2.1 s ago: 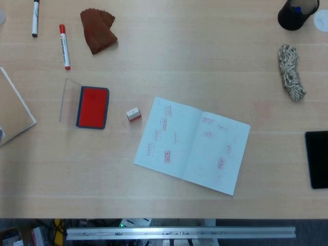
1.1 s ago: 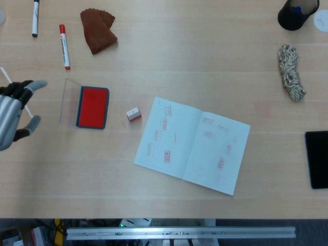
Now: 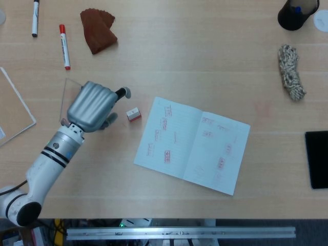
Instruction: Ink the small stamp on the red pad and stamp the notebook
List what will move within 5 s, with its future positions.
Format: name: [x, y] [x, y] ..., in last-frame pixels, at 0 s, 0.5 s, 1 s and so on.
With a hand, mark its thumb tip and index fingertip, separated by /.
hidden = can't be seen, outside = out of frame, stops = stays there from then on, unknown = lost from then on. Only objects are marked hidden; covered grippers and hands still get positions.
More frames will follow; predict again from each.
small white and red stamp: [134, 115] [134, 115] [134, 115] [133, 114] [132, 114] [132, 113] [132, 114] [133, 115] [133, 116] [127, 112] [106, 103]
five-fingered robot hand: [115, 115]/[129, 96] [135, 117]/[151, 98] [133, 118]/[148, 99] [128, 117]/[143, 96] [126, 116]/[138, 98] [127, 116]/[136, 101] [129, 117]/[137, 104] [130, 117]/[138, 106] [129, 117]/[136, 109] [123, 112]/[130, 105] [101, 104]/[109, 96]

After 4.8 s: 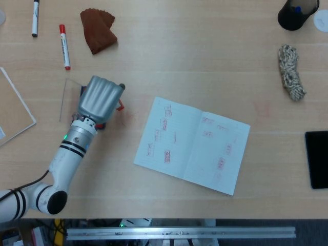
small white and red stamp: [117, 104] [95, 103] hidden hidden hidden hidden [103, 101] [140, 122] hidden hidden hidden
five-fingered robot hand: [113, 105]/[120, 97] [90, 104]/[99, 96] [91, 106]/[99, 98] [92, 106]/[101, 99] [95, 106]/[104, 99] [96, 106]/[105, 99] [98, 102]/[107, 94] [134, 123]/[144, 118] [156, 135]/[166, 131] [166, 141]/[176, 138] [168, 141]/[178, 138]

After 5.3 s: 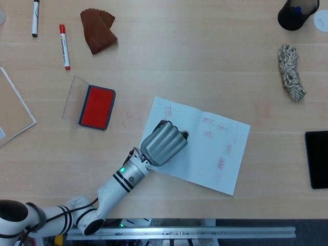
five-fingered robot hand: [168, 140]/[178, 137] [168, 140]/[179, 138] [168, 140]/[179, 138] [168, 139]/[179, 137] [170, 133]/[181, 131] [177, 129]/[188, 126] [175, 126]/[186, 123] [175, 127]/[185, 125] [175, 128]/[186, 126] [165, 121]/[176, 118] [146, 114]/[157, 110]

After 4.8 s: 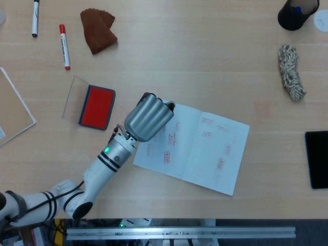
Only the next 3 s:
five-fingered robot hand: [156, 114]/[167, 110] [132, 113]/[143, 110] [125, 113]/[139, 108] [118, 114]/[135, 96] [83, 108]/[94, 83] [34, 111]/[39, 91] [18, 126]/[23, 109]

